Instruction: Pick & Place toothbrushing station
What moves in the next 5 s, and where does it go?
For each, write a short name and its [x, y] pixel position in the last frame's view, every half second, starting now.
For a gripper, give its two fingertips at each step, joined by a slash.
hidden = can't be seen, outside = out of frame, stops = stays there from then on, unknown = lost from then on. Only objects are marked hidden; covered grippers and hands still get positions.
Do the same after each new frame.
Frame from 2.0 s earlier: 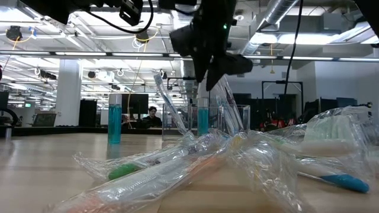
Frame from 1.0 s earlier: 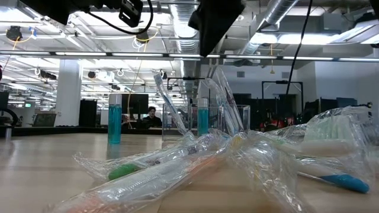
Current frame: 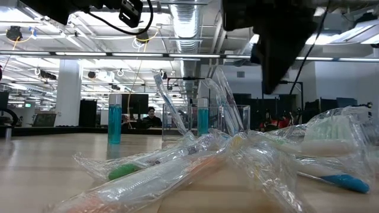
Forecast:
green wrapped toothbrush: [299, 155] [299, 155] [299, 155] [299, 155] [299, 155] [299, 155] [299, 155] [301, 154] [304, 149] [297, 114] [281, 80]
white wrapped toothbrush with green bristles: [323, 141] [323, 141] [325, 139] [324, 141] [324, 142] [324, 142] [324, 142] [330, 138] [334, 144] stops
blue wrapped toothbrush: [317, 172] [317, 172] [317, 172] [317, 172] [317, 172] [317, 172] [317, 172] [318, 174] [322, 179] stops
robot's right gripper: [271, 91]/[268, 94] [286, 112]/[286, 116] [308, 151]/[308, 154] [307, 152]/[307, 152] [311, 138]/[311, 138] [311, 139]/[310, 144] [303, 148]/[305, 156] [302, 167]/[305, 169] [300, 156]/[300, 156] [290, 108]/[290, 108] [263, 68]/[263, 68]

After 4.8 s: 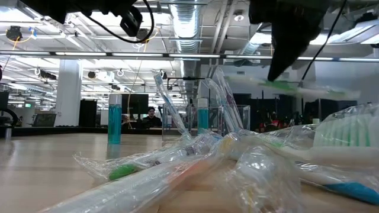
green wrapped toothbrush: [290, 88] [266, 67] [255, 58] [242, 50] [230, 43] [217, 37] [211, 36] [206, 35] [208, 33] [209, 31] [205, 27]
robot's left gripper: outside [161, 5]/[160, 4] [189, 21]/[189, 12] [206, 33]/[205, 16] [207, 33]/[207, 13] [204, 38]/[204, 17] [202, 40]/[202, 18] [201, 36]/[200, 21] [201, 40]/[201, 39] [202, 43]/[202, 42] [201, 27]/[201, 27]
robot's right gripper: [270, 80]/[270, 80] [255, 60]/[255, 60] [245, 49]/[245, 49] [241, 39]/[241, 39] [232, 40]/[232, 40] [217, 31]/[217, 31] [206, 32]/[206, 32] [206, 30]/[206, 30] [206, 29]/[206, 29] [217, 11]/[214, 10] [227, 25]/[224, 25]

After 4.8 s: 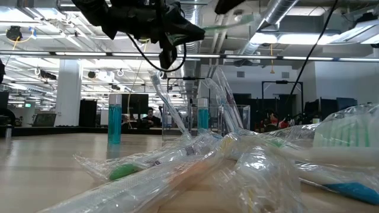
green wrapped toothbrush: [210, 30] [196, 23] [182, 16] [173, 9] [169, 4] [168, 2] [168, 2] [168, 3] [172, 4] [188, 8] [209, 22]
robot's left gripper: [203, 36]/[203, 35] [200, 28]/[200, 27] [197, 18]/[196, 17] outside outside outside outside outside outside [180, 6]/outside [173, 11]/[171, 2]
robot's right gripper: [222, 13]/[219, 13] [230, 35]/[229, 35] [235, 15]/[235, 15] outside outside outside outside outside outside outside [208, 17]/[208, 17]

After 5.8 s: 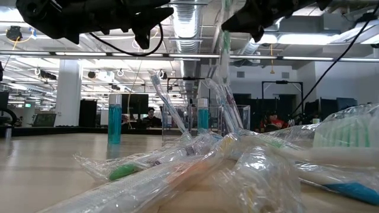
green wrapped toothbrush: [226, 40] [229, 54] [233, 69] [236, 83] [239, 90] [243, 93] [240, 96] [239, 100] stops
robot's left gripper: [173, 9]/outside [173, 9]/outside [173, 9]/outside [173, 9]/outside [173, 9]/outside [173, 9]/outside [173, 9]/outside [173, 9]/[170, 0] [173, 9]/[170, 0] [173, 10]/[170, 0] [171, 18]/[168, 9]
robot's right gripper: [223, 28]/[223, 28] [225, 45]/[225, 45] [229, 57]/[229, 58] [232, 70]/[232, 70] [236, 78]/[236, 79] [239, 82]/[239, 83] [238, 87]/[238, 88] [234, 91]/[234, 93] [235, 87]/[236, 92] [243, 85]/[244, 89] [255, 85]/[255, 90]

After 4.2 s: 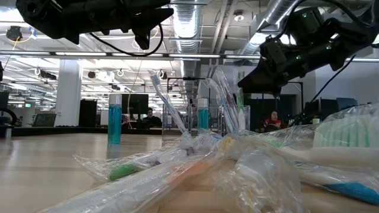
green wrapped toothbrush: [140, 163] [140, 163] [140, 163] [140, 163] [140, 163] [140, 163] [140, 163] [140, 163] [139, 162] [136, 160] [131, 155]
robot's left gripper: [173, 10]/[170, 0] [173, 13]/[169, 3] [165, 36]/[163, 27] [151, 54]/[150, 45] [164, 91]/[165, 82] [168, 125]/[172, 118] [174, 129]/[179, 123] [175, 133]/[180, 128] [175, 144]/[181, 139] [180, 143]/[186, 139] [185, 140]/[185, 140]
robot's right gripper: [237, 85]/[239, 91] [248, 85]/[250, 90] [256, 81]/[256, 87] stops

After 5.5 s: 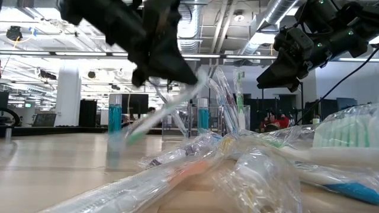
green wrapped toothbrush: [161, 113] [158, 76] [166, 68] [173, 64] [177, 69] [181, 80] [181, 89] [182, 94] [183, 97] [184, 101] [184, 101]
robot's left gripper: [196, 83]/[196, 83] [176, 47]/[176, 47] [173, 40]/[173, 40] [175, 40]/[175, 40] [179, 49]/[179, 49] [184, 60]/[184, 60] [186, 61]/[186, 61] [184, 67]/[184, 67] [182, 74]/[182, 73] [181, 71]/[184, 69] [187, 59]/[189, 55]

